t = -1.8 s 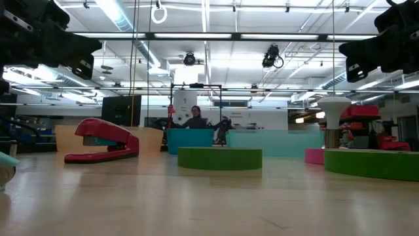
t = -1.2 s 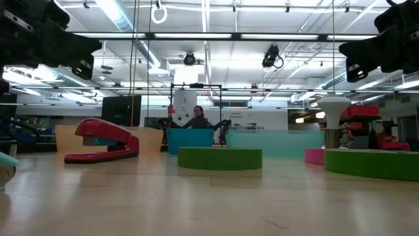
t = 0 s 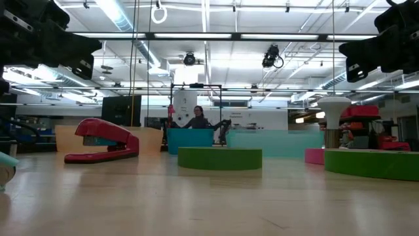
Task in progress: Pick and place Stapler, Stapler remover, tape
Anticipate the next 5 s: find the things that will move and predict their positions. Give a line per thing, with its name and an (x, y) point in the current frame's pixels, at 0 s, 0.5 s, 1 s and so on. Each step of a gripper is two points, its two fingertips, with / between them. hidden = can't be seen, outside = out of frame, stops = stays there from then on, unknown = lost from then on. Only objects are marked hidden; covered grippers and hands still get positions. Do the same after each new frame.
robot's right gripper: (342, 49)/(342, 49) (342, 48)/(342, 48) (340, 16)/(340, 17) outside outside outside (290, 9)/(290, 10) (283, 11)/(283, 12) (300, 66)/(299, 67) (310, 100)/(307, 103) (316, 121)/(306, 122)

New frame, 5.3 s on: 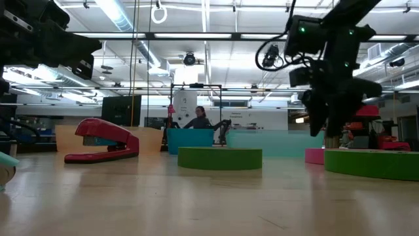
pink tape roll: (342, 157) (342, 157) (342, 157) (342, 157) (343, 157) (343, 157) (326, 137) (296, 113) (277, 100) (277, 105) (278, 117)
robot's right gripper: (329, 139)/(314, 136) (339, 158)/(324, 153) (335, 159)/(326, 156) (333, 158)/(328, 156) (333, 158)/(328, 156) (333, 158)/(328, 156) (317, 141)/(313, 140) (279, 103)/(278, 103) (278, 101)/(279, 100) (277, 97)/(279, 96) (281, 114)/(284, 114)

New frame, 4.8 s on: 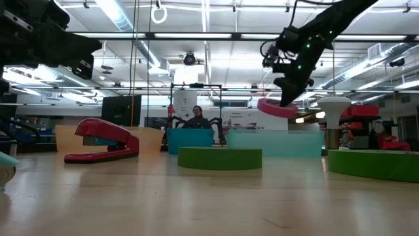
pink tape roll: (278, 108) (279, 126) (281, 138) (281, 147) stops
robot's right gripper: (281, 105)/(284, 105) (283, 125)/(285, 124) (288, 128)/(291, 126) (288, 129)/(292, 126) (286, 127)/(292, 124) (278, 103)/(282, 102) (275, 84)/(276, 86) (276, 67)/(272, 75) (303, 64)/(292, 75) (345, 96)/(326, 106) (348, 110)/(329, 118)

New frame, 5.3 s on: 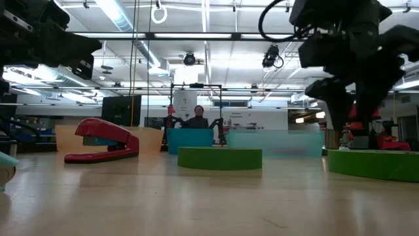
green tape roll: (386, 165) (386, 165) (386, 165) (385, 165) (383, 161) (343, 140) (290, 115) (274, 109) (259, 103) (248, 101) (249, 113)
robot's right gripper: (360, 125)/(338, 131) (361, 150)/(338, 151) (363, 168)/(339, 167) (360, 168)/(341, 167) (355, 168)/(346, 167) (334, 150)/(328, 150) (274, 117)/(273, 117) (255, 102)/(256, 102) (254, 101)/(255, 101) (249, 98)/(252, 98) (251, 114)/(254, 114)

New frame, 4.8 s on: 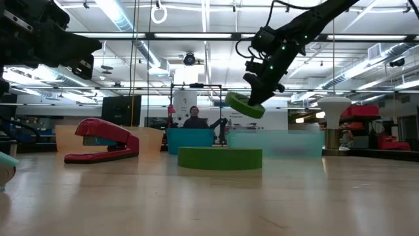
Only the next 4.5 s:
green tape roll: (245, 105) (254, 126) (253, 130) (252, 136) (251, 144) stops
robot's right gripper: (249, 105)/(252, 105) (259, 125)/(262, 124) (258, 129)/(261, 129) (256, 129)/(260, 128) (251, 128)/(259, 129) (248, 127)/(256, 128) (236, 105)/(242, 107) (228, 95)/(231, 99) (227, 92)/(229, 97) (216, 86)/(221, 92)

